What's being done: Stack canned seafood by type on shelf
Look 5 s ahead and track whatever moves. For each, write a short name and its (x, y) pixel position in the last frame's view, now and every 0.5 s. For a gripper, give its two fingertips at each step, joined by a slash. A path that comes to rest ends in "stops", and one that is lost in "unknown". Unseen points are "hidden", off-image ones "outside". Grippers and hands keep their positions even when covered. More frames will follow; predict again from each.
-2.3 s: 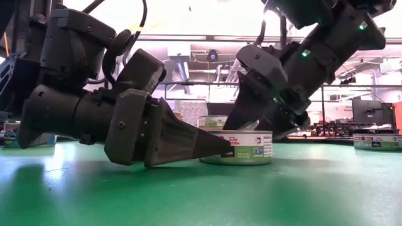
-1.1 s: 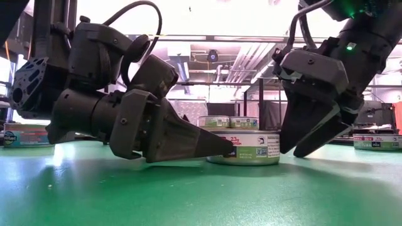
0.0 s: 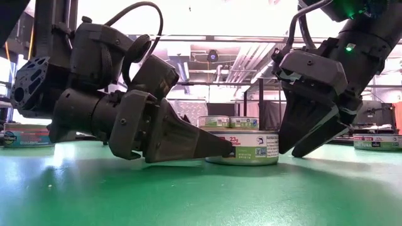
green and white tuna can: (241, 148) (224, 145) (223, 146) (226, 146) (229, 146) (230, 146) (231, 143) (224, 142) (218, 144) stops
robot's left gripper: (221, 167)/(222, 176) (209, 141)/(205, 156) (208, 147)/(206, 161) (216, 151)/(219, 162) (224, 153)/(226, 160) (224, 151)/(232, 156) (225, 152)/(234, 152) (210, 155)/(222, 156) (205, 159)/(216, 164) (204, 159)/(214, 166) (206, 154)/(217, 158)
robot's right gripper: (270, 154)/(288, 159) (258, 146)/(277, 154) (256, 146)/(274, 154) (258, 149)/(276, 155) (259, 149)/(277, 155) (259, 149)/(277, 154) (260, 150)/(278, 154) (264, 147)/(282, 149) (262, 111)/(277, 116) (215, 110)/(230, 117) (221, 144)/(223, 145)

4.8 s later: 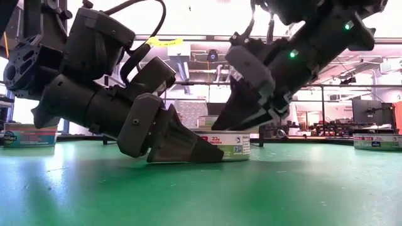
green and white tuna can: (217, 145) (216, 141) (211, 132) (209, 139) (208, 142) (211, 143) (215, 134) (216, 84) (213, 71) (212, 100) (210, 103)
robot's left gripper: (205, 156)/(216, 163) (207, 153)/(218, 153) (201, 148)/(212, 139) (199, 150)/(209, 148) (200, 151)/(208, 151) (207, 145)/(218, 143) (205, 142)/(216, 146) (202, 83)/(218, 74) (204, 72)/(219, 67) (204, 101)/(218, 100) (200, 105)/(216, 103)
robot's right gripper: (214, 132)/(223, 134) (224, 149)/(224, 149) (223, 149)/(223, 149) (211, 132)/(211, 132) (212, 144)/(212, 144) (214, 146)/(214, 146) (218, 134)/(218, 134) (288, 75)/(288, 75) (300, 69)/(300, 69) stops

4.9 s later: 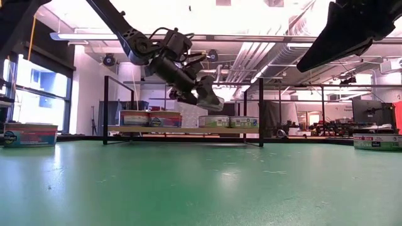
green and white tuna can: (210, 103) (209, 103) (209, 103) (212, 98) (210, 106) (210, 110) (210, 112) stops
robot's left gripper: (201, 104)/(216, 102) (198, 105)/(213, 103) (200, 104)/(215, 103) (204, 100)/(216, 98) (201, 106)/(212, 105) (203, 110)/(213, 109) (202, 112)/(212, 112) (202, 112)/(212, 112) (198, 112)/(208, 113) (193, 106)/(202, 106) (184, 96)/(194, 96)
robot's right gripper: (300, 69)/(300, 69) (300, 69)/(300, 69) (239, 36)/(239, 36) (212, 80)/(212, 80) (204, 102)/(204, 102) (207, 105)/(207, 105) (208, 110)/(208, 110) stops

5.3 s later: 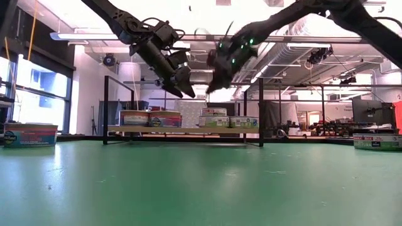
robot's left gripper: (182, 96)/(193, 96) (178, 96)/(190, 99) (164, 83)/(178, 81) (163, 80)/(179, 80) (162, 81)/(177, 81) (162, 81)/(177, 81) (162, 81)/(177, 81) (162, 81)/(177, 82) (161, 83)/(176, 84) stops
robot's right gripper: (206, 94)/(206, 94) (221, 59)/(221, 59) (252, 78)/(252, 78) (267, 99)/(270, 99) (263, 122)/(265, 122) (251, 125)/(251, 125) (246, 122)/(246, 123) (265, 114)/(265, 114) (277, 124)/(277, 124) (263, 123)/(263, 123) (255, 118)/(255, 118)

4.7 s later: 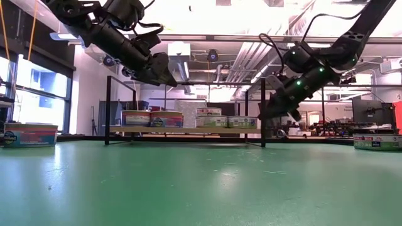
blue and pink salmon can: (30, 135) (30, 135) (30, 135) (30, 135) (30, 135) (30, 135) (30, 135) (30, 135) (30, 135) (44, 135) (61, 136)
robot's left gripper: (160, 84)/(175, 85) (160, 84)/(175, 85) (160, 84)/(175, 85) (160, 84)/(175, 85) (160, 84)/(175, 85) (159, 85)/(175, 86) (164, 77)/(180, 75) (134, 74)/(152, 69) (70, 99)/(81, 101) (43, 110)/(44, 111) (32, 125)/(32, 125)
robot's right gripper: (258, 118)/(258, 118) (252, 120)/(252, 120) (261, 115)/(261, 115) (250, 123)/(250, 123) (245, 122)/(245, 122) (273, 111)/(273, 111) (306, 95)/(306, 95) (283, 81)/(283, 81) (271, 124)/(271, 124) (272, 131)/(272, 131) (272, 131)/(272, 131)

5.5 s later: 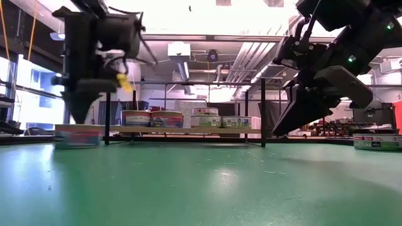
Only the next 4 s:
blue and pink salmon can: (78, 136) (237, 140) (237, 140) (227, 140) (215, 140) (206, 133) (200, 133) (199, 140) (198, 140)
robot's left gripper: (75, 128)/(75, 128) (169, 82)/(169, 82) (172, 92)/(172, 91) (181, 130)/(181, 130) (202, 144)/(204, 148) (194, 139)/(195, 141) (167, 150)/(163, 153) (169, 146)/(166, 153) (168, 145)/(165, 146)
robot's right gripper: (275, 134)/(275, 134) (264, 126)/(264, 126) (273, 115)/(270, 114) (260, 130)/(253, 128) (225, 148)/(221, 140) (216, 143)/(211, 140) (211, 134)/(208, 135) (214, 140)/(211, 139) (216, 141)/(211, 140)

